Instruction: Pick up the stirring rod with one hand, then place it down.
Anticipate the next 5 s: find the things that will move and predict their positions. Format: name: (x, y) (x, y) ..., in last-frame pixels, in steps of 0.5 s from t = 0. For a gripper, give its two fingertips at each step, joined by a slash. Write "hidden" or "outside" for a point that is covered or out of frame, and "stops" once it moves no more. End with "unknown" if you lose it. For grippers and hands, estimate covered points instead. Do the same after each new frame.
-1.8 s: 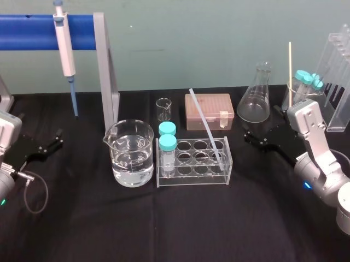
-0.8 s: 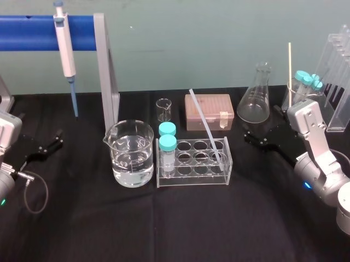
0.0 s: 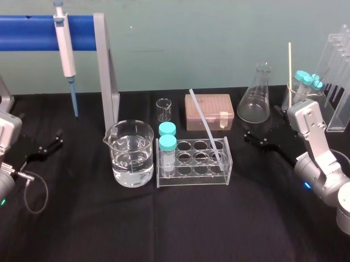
robot's right gripper: (244, 124)/(273, 107) (249, 110)/(279, 94) (228, 100)/(257, 79) (202, 99)/(227, 78) (189, 103)/(210, 84) (185, 108)/(205, 91) (184, 110)/(204, 94) (184, 110)/(204, 94) (186, 107)/(201, 96) (192, 104)/(197, 100) (195, 103)/(197, 102)

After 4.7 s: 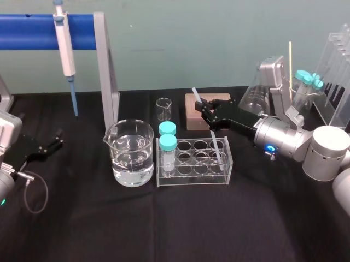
translucent white stirring rod: (209, 129) (209, 122) (208, 115) (211, 84) (220, 70) (220, 80) (220, 86) stops
robot's right gripper: (195, 103)/(197, 101) (195, 103)/(197, 102) (194, 89)/(196, 87) (200, 55)/(202, 54) (209, 45)/(212, 43) (212, 55)/(215, 53) (212, 60)/(214, 58) stops

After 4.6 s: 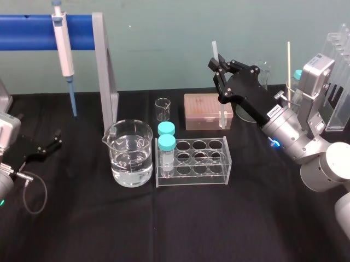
translucent white stirring rod: (220, 85) (220, 85) (220, 85) (220, 85) (216, 91) (212, 96) (210, 102) (207, 108) (206, 118) (206, 123) (207, 124)
robot's right gripper: (211, 59)/(214, 57) (211, 59)/(214, 57) (211, 59)/(214, 57) (211, 59)/(214, 57) (210, 60)/(213, 58) (203, 70)/(205, 68) (201, 77)/(203, 75) (198, 81)/(200, 79) (193, 95)/(195, 93) (194, 100)/(196, 98) (194, 100)/(196, 98)

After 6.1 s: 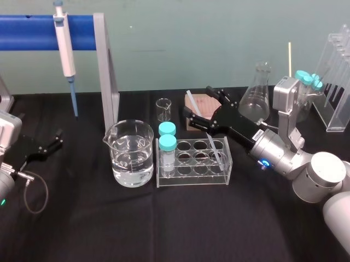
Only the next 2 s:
robot's right gripper: (183, 107)/(204, 89) (199, 87)/(225, 73) (225, 92)/(254, 88) (226, 98)/(254, 94) (226, 97)/(254, 94)

